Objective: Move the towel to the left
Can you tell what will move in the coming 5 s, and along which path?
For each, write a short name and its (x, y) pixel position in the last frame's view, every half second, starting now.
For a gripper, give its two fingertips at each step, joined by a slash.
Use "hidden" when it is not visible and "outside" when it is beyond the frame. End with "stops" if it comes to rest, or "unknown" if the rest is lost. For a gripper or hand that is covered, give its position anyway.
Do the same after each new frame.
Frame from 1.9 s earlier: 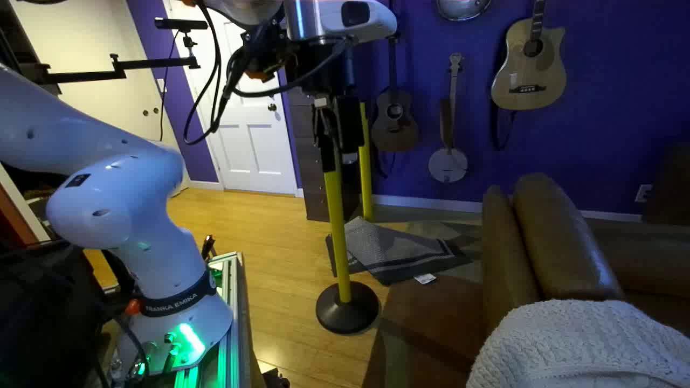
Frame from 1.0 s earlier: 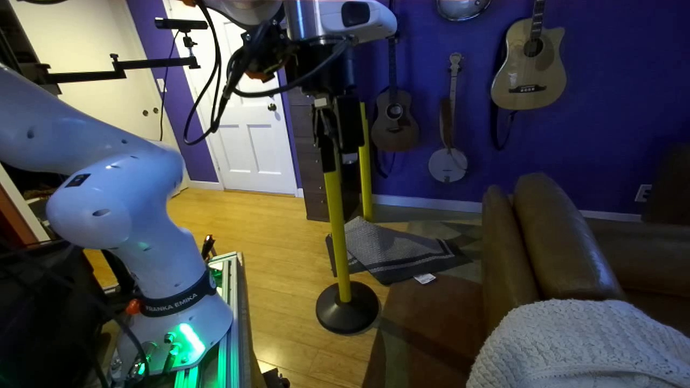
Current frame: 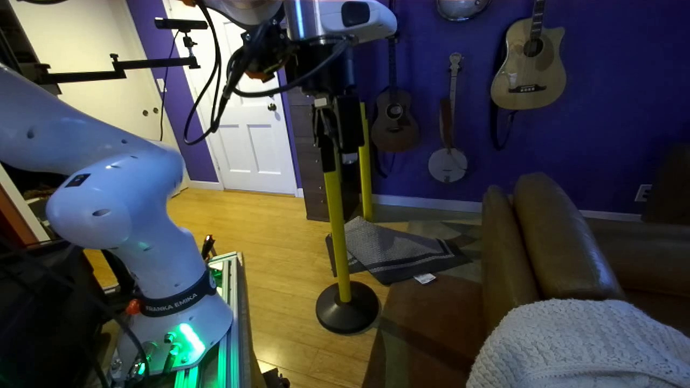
white knitted towel: (582, 350) (582, 350) (582, 350) (582, 350) (582, 350) (582, 350) (582, 350) (582, 350) (582, 350) (584, 340) (586, 325)
gripper: (350, 181)/(332, 173) (350, 181)/(332, 173) (403, 177)/(382, 169) (495, 213)/(469, 194) (537, 269)/(518, 241) (555, 304)/(534, 273) (556, 305)/(536, 274) (571, 316)/(552, 283) (591, 326)/(577, 299) (598, 327)/(594, 317) (606, 302)/(605, 299)

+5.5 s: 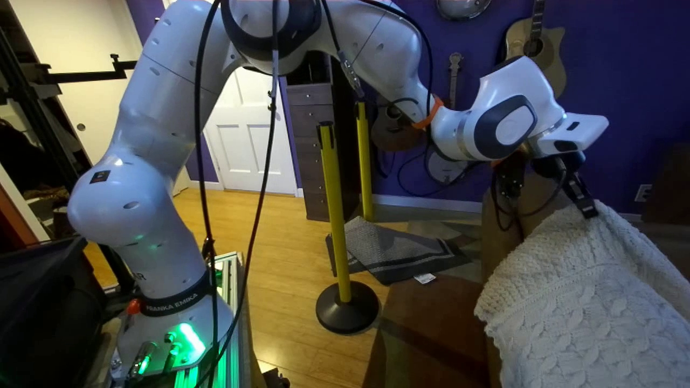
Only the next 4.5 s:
white knitted towel: (589, 309) (573, 310) (562, 305) (561, 301) (554, 289) (552, 279) (576, 299) stops
gripper: (593, 216)/(592, 213) (525, 217)/(524, 215) (488, 214)/(487, 212) (485, 209)/(483, 207) (448, 182)/(446, 181) (441, 175)/(439, 174) (431, 172)/(421, 167) (490, 161)/(467, 154) (479, 166)/(460, 160) (453, 153)/(441, 149)

